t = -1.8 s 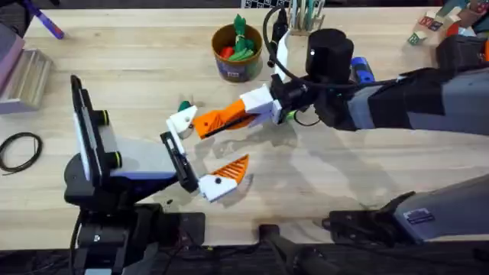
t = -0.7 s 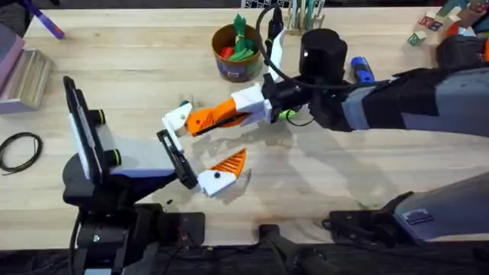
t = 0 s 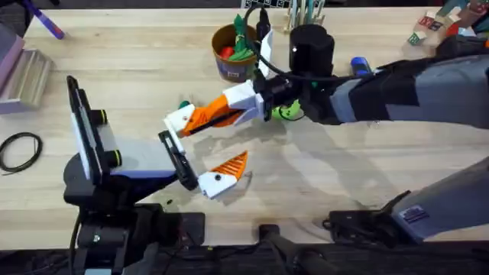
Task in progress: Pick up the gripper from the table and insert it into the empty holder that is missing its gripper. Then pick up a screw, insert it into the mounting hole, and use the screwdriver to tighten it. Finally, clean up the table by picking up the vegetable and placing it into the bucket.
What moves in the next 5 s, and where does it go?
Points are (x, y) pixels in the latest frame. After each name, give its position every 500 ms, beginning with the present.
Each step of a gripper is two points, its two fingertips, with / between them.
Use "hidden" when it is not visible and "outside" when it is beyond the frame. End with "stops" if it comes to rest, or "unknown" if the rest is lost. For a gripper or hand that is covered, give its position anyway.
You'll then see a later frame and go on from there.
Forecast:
robot's right gripper: (209, 117)/(209, 117) (204, 117)/(204, 117) (204, 116)/(204, 116) (204, 114)/(204, 114) (205, 113)/(205, 113) (203, 115)/(203, 115) (202, 115)/(202, 115) (199, 112)/(202, 118) (190, 108)/(202, 125) (210, 112)/(229, 124) (284, 93)/(309, 102)

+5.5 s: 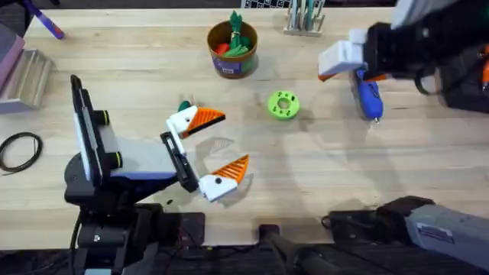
robot's right gripper: (324, 74)/(362, 76) (296, 69)/(337, 66) (295, 81)/(331, 92) (282, 90)/(313, 101) (282, 90)/(309, 101) (281, 94)/(306, 102) (285, 95)/(305, 101) (283, 96)/(300, 100) (285, 96)/(301, 100) (285, 98)/(300, 101) (288, 98)/(298, 101)

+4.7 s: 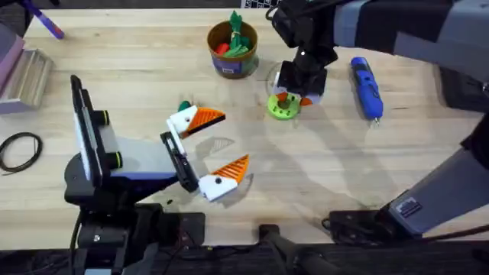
small black screw: (293, 99) (292, 99) (293, 98) (294, 98) (294, 94) (294, 74) (293, 55) (285, 43) (274, 39) hidden hidden
robot's right gripper: (286, 98)/(300, 101) (290, 99)/(297, 100) (292, 95)/(298, 97) (292, 94)/(298, 96) (295, 95)/(295, 95) (295, 94)/(295, 94) (297, 49)/(297, 49) (294, 38)/(294, 38) (255, 31)/(255, 31) (223, 55)/(223, 55) (218, 74)/(218, 74)

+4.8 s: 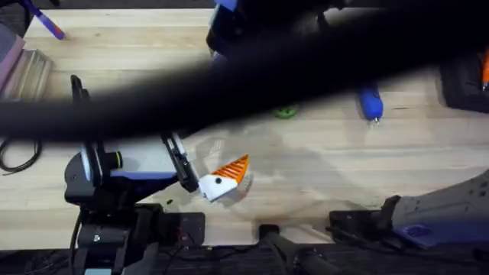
robot's right gripper: (217, 70)/(217, 70) (215, 78)/(215, 78) (205, 81)/(205, 81) (204, 81)/(204, 81) (176, 89)/(176, 89) (175, 101)/(175, 101) (182, 105)/(182, 105) (182, 109)/(182, 109) (183, 111)/(183, 111) (183, 112)/(183, 112) (186, 114)/(186, 114)

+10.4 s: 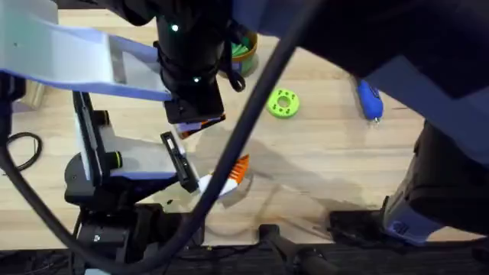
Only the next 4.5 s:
robot's right gripper: (185, 115)/(185, 115) (185, 115)/(185, 115) (184, 114)/(184, 114) (185, 117)/(185, 117) (185, 118)/(185, 118) (185, 118)/(185, 118) (186, 118)/(186, 118) (187, 119)/(187, 119) (187, 120)/(187, 120) (189, 134)/(183, 106)

